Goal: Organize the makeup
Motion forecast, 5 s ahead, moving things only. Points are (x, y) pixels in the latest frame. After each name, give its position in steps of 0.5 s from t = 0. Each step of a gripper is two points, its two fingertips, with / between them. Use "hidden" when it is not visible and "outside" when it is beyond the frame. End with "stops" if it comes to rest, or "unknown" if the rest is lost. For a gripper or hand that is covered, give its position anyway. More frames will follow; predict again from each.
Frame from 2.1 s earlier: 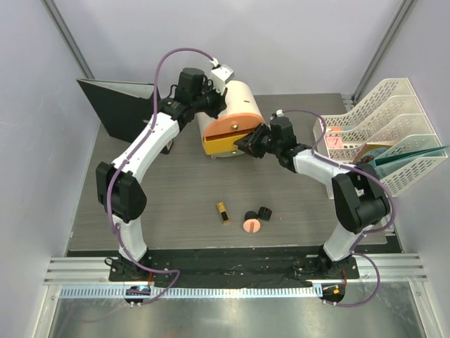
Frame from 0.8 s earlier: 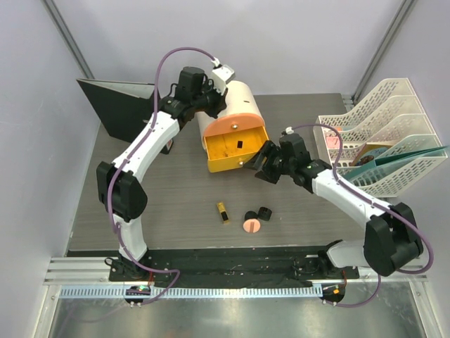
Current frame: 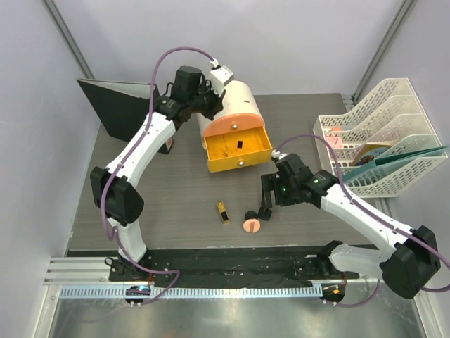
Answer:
black cosmetic jar: (264, 213) (264, 213) (265, 213) (266, 214) (268, 214) (269, 206) hidden hidden hidden (243, 146) (236, 145)
robot's right gripper: (262, 204)/(282, 201) (261, 212)/(281, 207) (258, 212)/(275, 207) (258, 216)/(274, 213) (260, 216)/(274, 214) (261, 206)/(276, 204) (252, 165)/(268, 163) (244, 144)/(259, 143) (241, 141)/(255, 141) (240, 138)/(257, 137) (244, 138)/(265, 135)

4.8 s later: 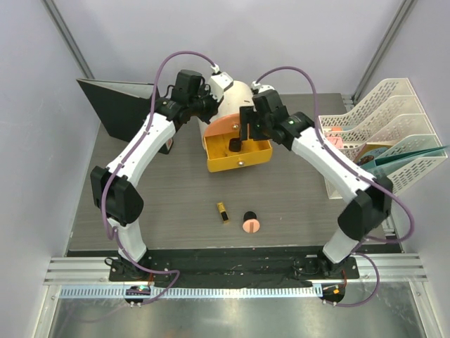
black cosmetic jar: (236, 145) (238, 145) (248, 145) (255, 146) (252, 146) (244, 145) (241, 145) hidden (251, 146) (253, 146) (255, 145)
black cosmetic jar: (250, 217) (250, 217) (250, 217) hidden hidden (247, 216) hidden hidden hidden (240, 145) (241, 143)
robot's right gripper: (240, 134)/(259, 133) (247, 180)/(265, 174) (250, 218)/(264, 211) (246, 229)/(255, 223) (248, 227)/(255, 223) (242, 222)/(256, 212) (242, 219)/(251, 212) (237, 196)/(247, 189) (237, 138)/(250, 134) (239, 141)/(252, 137) (236, 140)/(255, 136)

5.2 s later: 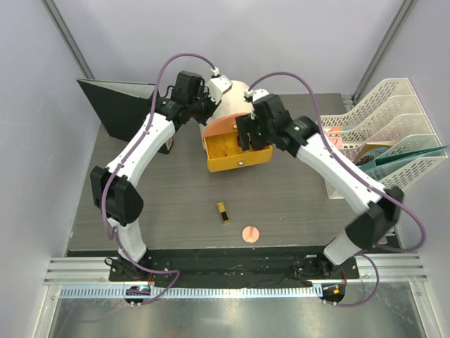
yellow drawer: (238, 149) (238, 149) (238, 149) (238, 149) (238, 149) (238, 149) (238, 149) (238, 149) (234, 142) (234, 139) (233, 138)
round peach powder puff: (250, 234) (250, 234) (250, 234) (250, 230) (230, 152) (225, 142) (217, 142) (217, 142) hidden hidden hidden
robot's left gripper: (213, 114)/(213, 114) (213, 114)/(213, 114) (213, 113)/(213, 113) (212, 112)/(212, 112) (212, 113)/(213, 113) (213, 113)/(213, 113) (218, 112)/(218, 112) (222, 110)/(222, 110) stops
robot's right gripper: (240, 143)/(260, 137) (243, 214)/(258, 203) (246, 233)/(256, 225) (248, 226)/(248, 226) (230, 145)/(230, 145) (227, 144)/(244, 140) (248, 164)/(248, 164) (248, 168)/(248, 168) (242, 140)/(242, 140) (236, 136)/(236, 136) (261, 136)/(261, 136)

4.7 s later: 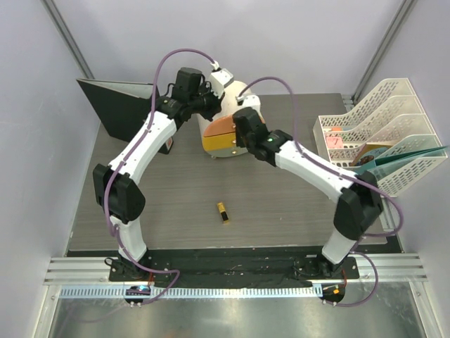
yellow drawer: (233, 138) (233, 138) (234, 137) (236, 136) (236, 136) (236, 136) (236, 136) (236, 135) (238, 131) stops
grey-green drawer: (233, 150) (233, 150) (234, 149) (236, 148) (236, 148) (236, 148) (236, 148) (236, 147) (237, 143) stops
robot's left gripper: (222, 110)/(222, 110) (222, 110)/(222, 110) (222, 110)/(222, 110) (219, 111)/(219, 111) (219, 111)/(219, 111) (219, 111)/(219, 111) (218, 111)/(218, 111) (217, 111)/(217, 112) (215, 118)/(215, 118) stops
robot's right gripper: (243, 134)/(243, 134) (254, 160)/(254, 160) (237, 145)/(237, 145) (240, 150)/(241, 151) (239, 154)/(243, 167) (239, 155)/(240, 163) (236, 148)/(237, 157) (234, 147)/(235, 153) (234, 145)/(234, 145) (236, 145)/(237, 153) (240, 142)/(242, 151)

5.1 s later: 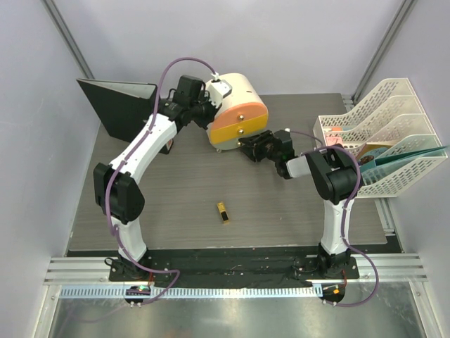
grey-green drawer: (238, 142) (238, 140) (238, 140) (242, 144) (245, 148) stops
gold and black lipstick: (223, 213) (223, 213) (223, 213) (223, 213) (223, 213) (223, 213) (223, 213) (223, 213) (224, 211) (224, 187) (234, 151)
robot's left gripper: (214, 120)/(214, 120) (214, 123)/(214, 123) (214, 123)/(214, 123) (214, 123)/(214, 123) (214, 123)/(214, 123) (214, 124)/(214, 124) (214, 122)/(214, 122) (203, 110)/(204, 110) (202, 112)/(203, 112) stops
robot's right gripper: (240, 140)/(241, 148) (241, 141)/(241, 145) (241, 141)/(242, 145) (246, 149)/(247, 153) (251, 160)/(253, 167) (246, 149)/(256, 156) (219, 201)/(234, 195) (220, 210)/(234, 202) (222, 209)/(225, 207) (221, 194)/(225, 191) (231, 144)/(236, 142)

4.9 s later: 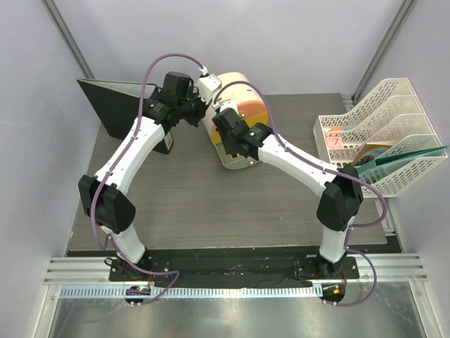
grey-green drawer: (245, 149) (245, 149) (245, 149) (245, 149) (244, 148) (242, 145) (239, 140) (237, 137) stops
gold and black lipstick: (234, 151) (237, 151) (244, 148) (248, 146) (247, 145) (245, 142) (242, 137) hidden hidden hidden hidden
robot's left gripper: (204, 114)/(204, 115) (204, 114)/(204, 114) (208, 107)/(208, 107) (221, 93)/(221, 93) (224, 92)/(224, 92) (226, 95)/(226, 95) (228, 96)/(228, 96) (228, 97)/(228, 97) (225, 99)/(226, 99) (190, 98)/(213, 106) (183, 157)/(206, 159)
robot's right gripper: (230, 146)/(235, 144) (230, 151)/(244, 146) (247, 145)/(249, 144) (264, 158)/(264, 158) (255, 164)/(255, 164) (248, 150)/(248, 150) (245, 146)/(245, 146) (241, 138)/(241, 138) (240, 137)/(241, 137) (254, 127)/(256, 127) (275, 155)/(294, 160)

